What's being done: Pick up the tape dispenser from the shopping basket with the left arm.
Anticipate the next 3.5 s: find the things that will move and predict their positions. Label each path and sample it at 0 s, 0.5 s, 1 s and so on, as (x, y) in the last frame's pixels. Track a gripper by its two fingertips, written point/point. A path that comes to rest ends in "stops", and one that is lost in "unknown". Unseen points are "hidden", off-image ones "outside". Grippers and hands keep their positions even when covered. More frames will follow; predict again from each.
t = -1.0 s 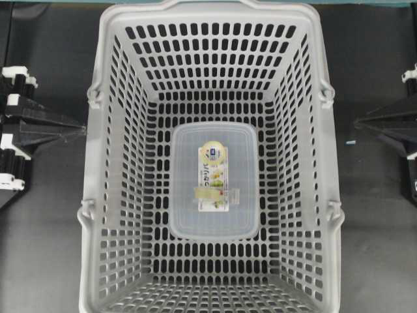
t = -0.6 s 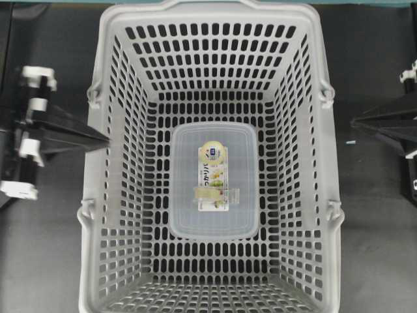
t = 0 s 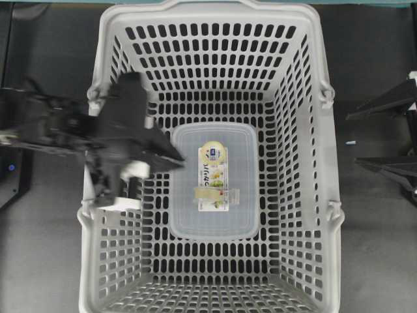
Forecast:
clear tape dispenser with yellowish tape: (216, 195) (216, 195) (216, 195) (218, 189) (219, 182) (220, 177) stops
left gripper: (184, 160)/(183, 165) (210, 168)/(208, 205) (211, 176)/(209, 207) (212, 174)/(211, 199) (213, 172)/(212, 191) (214, 170)/(213, 184) stops
right gripper: (346, 117)/(355, 160) (352, 117)/(360, 160) (353, 117)/(360, 160) (355, 117)/(363, 160) (358, 117)/(366, 160) stops

